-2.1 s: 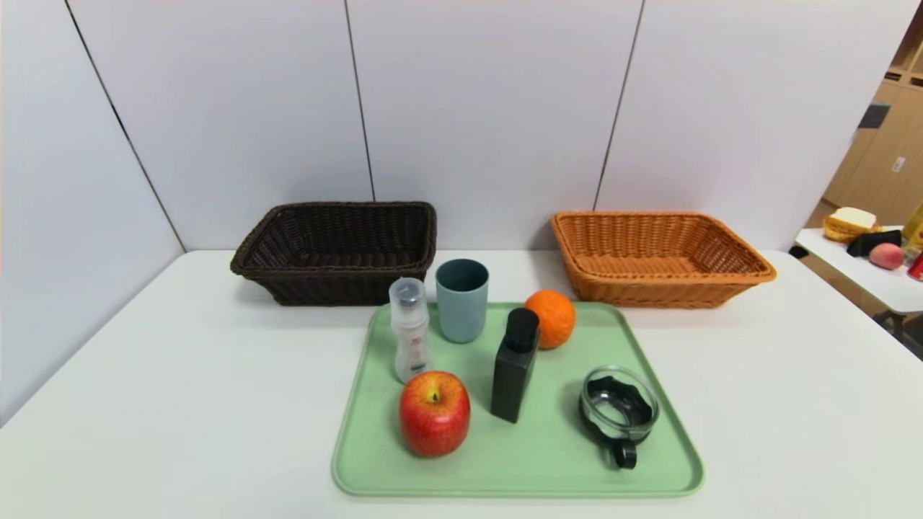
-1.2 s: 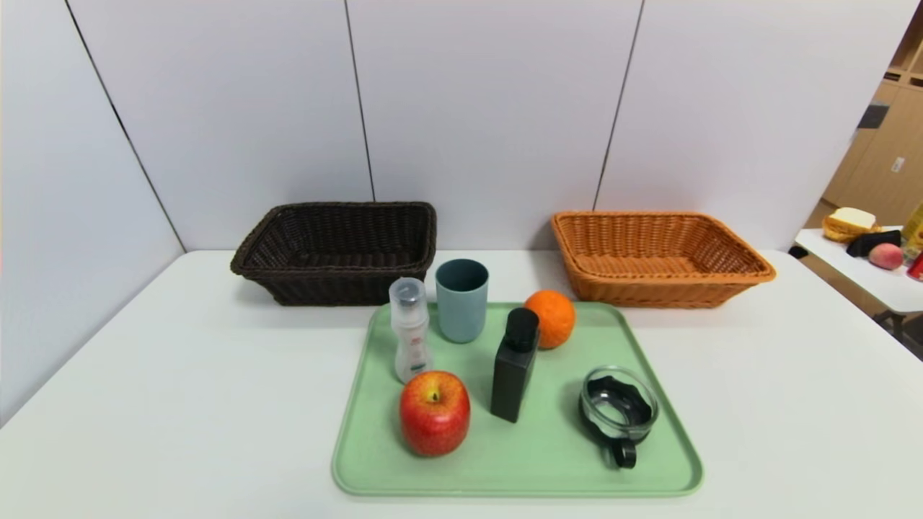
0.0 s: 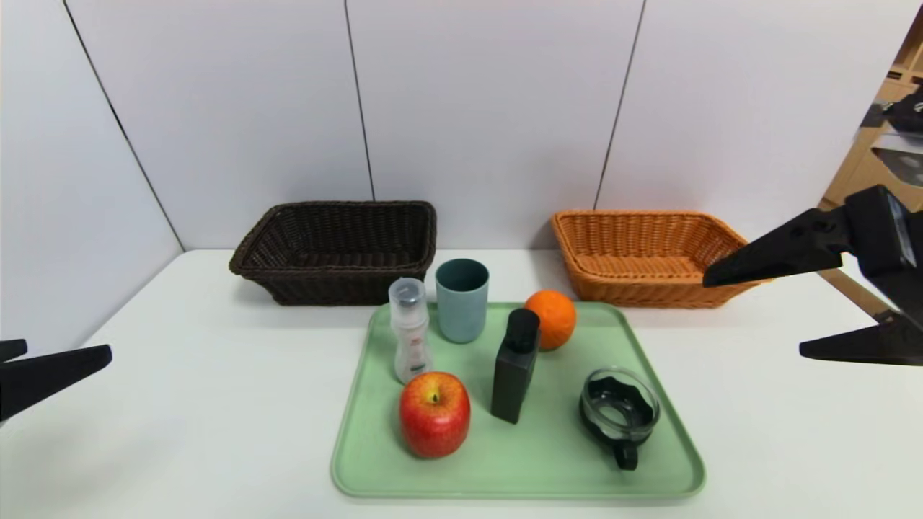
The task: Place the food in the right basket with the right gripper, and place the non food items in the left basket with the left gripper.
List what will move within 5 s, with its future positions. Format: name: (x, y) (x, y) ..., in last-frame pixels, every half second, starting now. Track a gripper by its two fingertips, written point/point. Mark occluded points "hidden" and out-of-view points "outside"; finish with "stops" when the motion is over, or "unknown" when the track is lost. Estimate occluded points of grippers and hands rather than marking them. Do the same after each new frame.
robot's left gripper: (10, 350)/(90, 352) (48, 358)/(126, 361) (41, 365)/(119, 368) (45, 376)/(122, 379) (40, 387)/(118, 392) (36, 404)/(114, 412) (32, 411)/(109, 421) (35, 416)/(112, 426) stops
robot's right gripper: (729, 280)/(816, 344) (618, 360)/(723, 385) (541, 341)/(653, 351) (575, 223)/(660, 257) (553, 265)/(624, 299) (543, 282)/(611, 316) (531, 287)/(595, 321) (524, 298)/(585, 330) (523, 306)/(583, 337) (532, 311)/(574, 333) (535, 300)/(575, 323)

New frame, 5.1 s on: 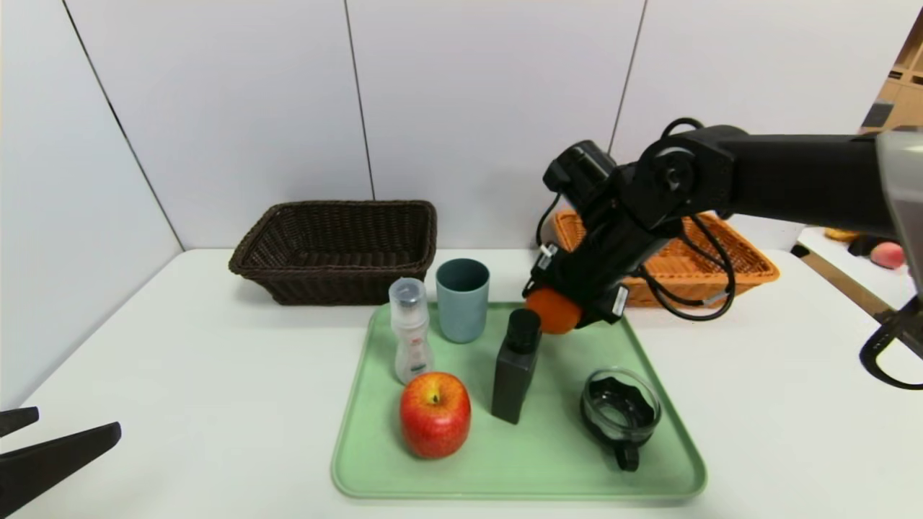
orange fruit: (554, 306) (580, 204) (605, 200) (629, 222) (624, 236) (604, 247) stops
robot's left gripper: (31, 419)/(108, 430) (28, 418)/(105, 430) (24, 413)/(101, 424) (25, 414)/(101, 425) (29, 416)/(105, 427) (31, 419)/(107, 430) (36, 424)/(106, 440) (33, 419)/(87, 448) (144, 411)/(186, 486) (254, 369)/(301, 434) (390, 323)/(476, 356)
robot's right gripper: (534, 294)/(574, 318) (553, 188)/(590, 222) (617, 163)/(654, 186) (628, 210)/(662, 228) (618, 210)/(661, 233) (632, 171)/(679, 199) (640, 139)/(697, 170) (634, 136)/(700, 173) (660, 132)/(730, 180) (724, 211)/(816, 221) (804, 214)/(904, 224)

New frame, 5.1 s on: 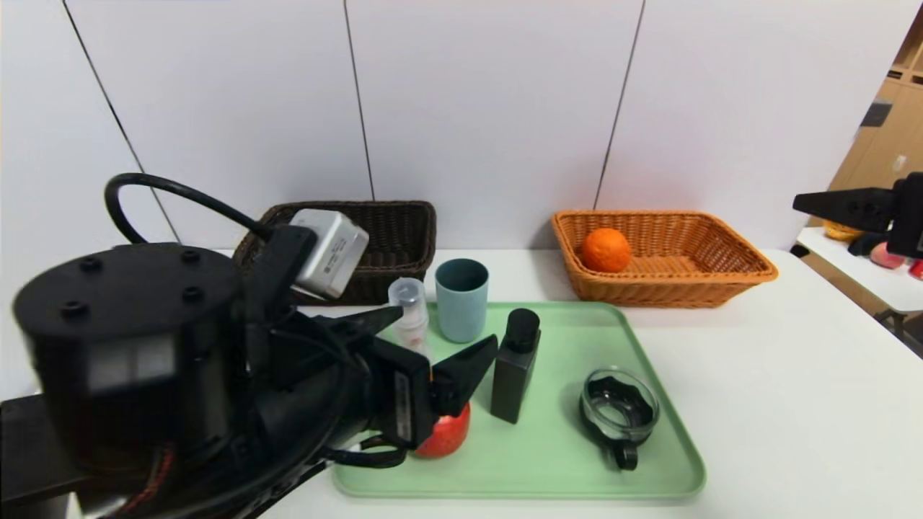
robot's left gripper: (401, 319)/(489, 348) (444, 351)/(541, 391) (471, 380)/(575, 429) (468, 375)/(566, 414) (484, 368)/(581, 404) (473, 357)/(560, 384) (479, 347)/(563, 369) (483, 345)/(565, 367) (484, 341)/(562, 362) (505, 345)/(537, 354) (515, 336)/(543, 343)
robot's right gripper: (807, 207)/(906, 218) (817, 202)/(909, 228) (822, 215)/(910, 243) (827, 228)/(910, 259) (843, 234)/outside (857, 257)/outside (850, 274)/outside (845, 283)/outside (844, 287)/outside (845, 287)/outside (849, 294)/outside

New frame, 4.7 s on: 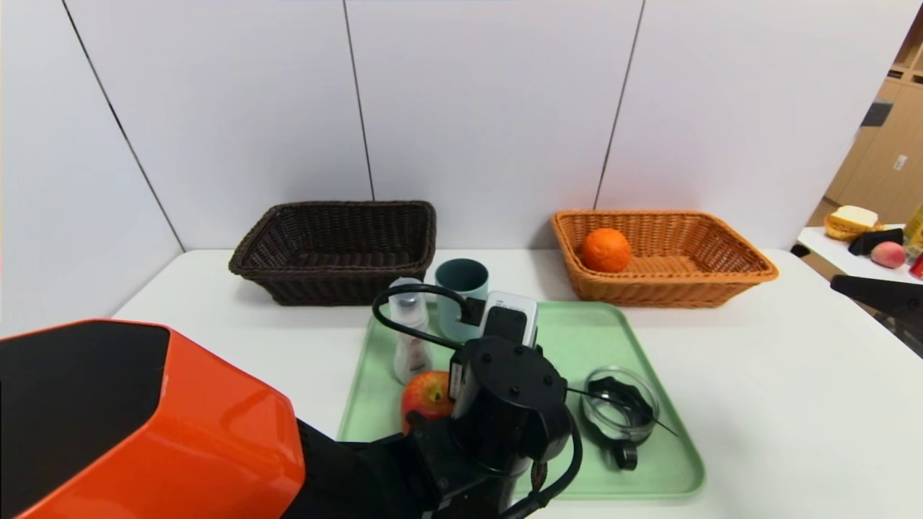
black bottle: hidden hidden (496, 153) (314, 108) (280, 153) (294, 205) (298, 223) (300, 230) stops
robot's left gripper: (509, 344)/(536, 351) (522, 320)/(552, 326) (512, 163)/(548, 160) (291, 80)/(317, 73) (267, 145)/(288, 140) (287, 190)/(306, 186) (292, 208)/(311, 205) (290, 221)/(316, 217) (269, 198)/(314, 191) (212, 182)/(279, 168) (112, 273)/(203, 253)
robot's right gripper: (845, 287)/outside (852, 297)/outside (848, 299)/outside (828, 301)/(913, 318) (804, 281)/(887, 296) (768, 253)/(848, 263) (756, 262)/(835, 272) (756, 268)/(835, 279) (760, 268)/(839, 279) (745, 267)/(824, 275) (647, 246)/(728, 259)

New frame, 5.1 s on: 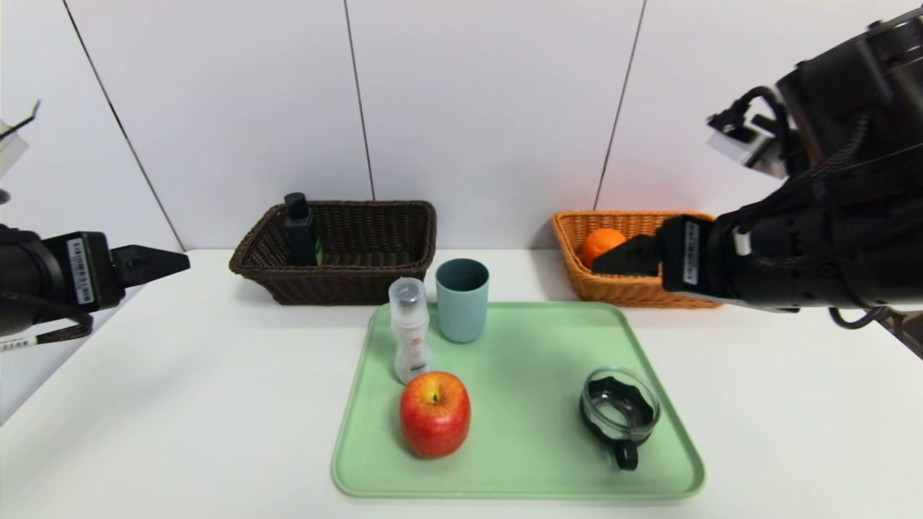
red apple: (434, 414) (434, 414) (434, 414) (434, 414) (434, 414) (434, 414) (442, 400) (450, 386) (478, 358) (559, 293) (641, 229)
robot's left gripper: (83, 285)/(180, 264) (11, 353)/(117, 329) outside/(99, 374) outside/(88, 409) outside/(77, 430) outside/(72, 444) outside/(71, 447) stops
robot's right gripper: (607, 268)/(688, 282) (488, 323)/(571, 330) (446, 362)/(530, 358) (400, 400)/(488, 383) (393, 419)/(479, 397) (392, 421)/(473, 395) (396, 423)/(465, 400) (404, 422)/(460, 403) (452, 345)/(510, 337) (592, 194)/(642, 205) (656, 182)/(699, 192)

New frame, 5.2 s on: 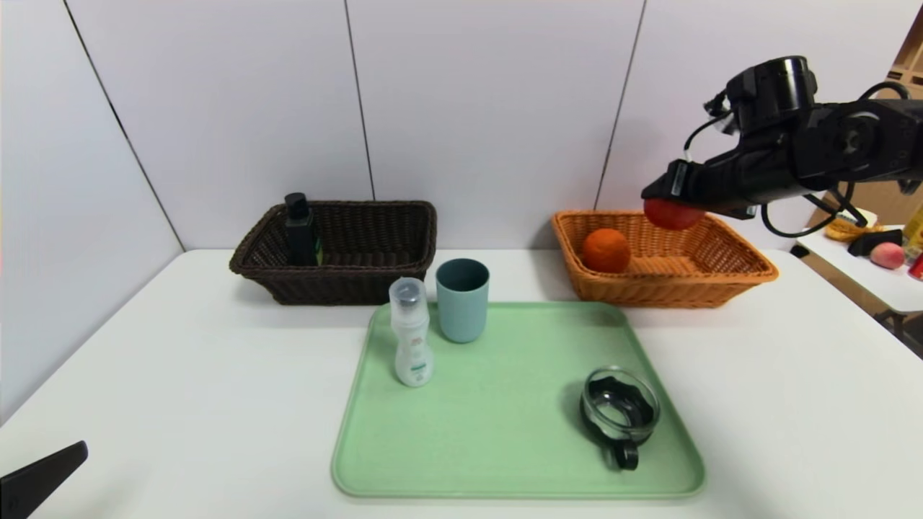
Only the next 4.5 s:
red apple: (674, 203) (664, 228) (657, 245) (656, 247) (655, 250) hidden hidden (655, 251) stops
robot's left gripper: outside/(76, 451) outside/(75, 452) outside/(76, 453) outside/(75, 450) outside/(70, 419) outside/(56, 439) outside/(33, 466) outside/(21, 488) stops
robot's right gripper: (656, 195)/(698, 205) (649, 222)/(688, 231) (640, 240)/(680, 247) (642, 224)/(692, 232) (628, 196)/(692, 210) (568, 248)/(641, 287) (483, 307)/(563, 330) (444, 367)/(522, 346) (402, 384)/(480, 349) (396, 427)/(468, 373)

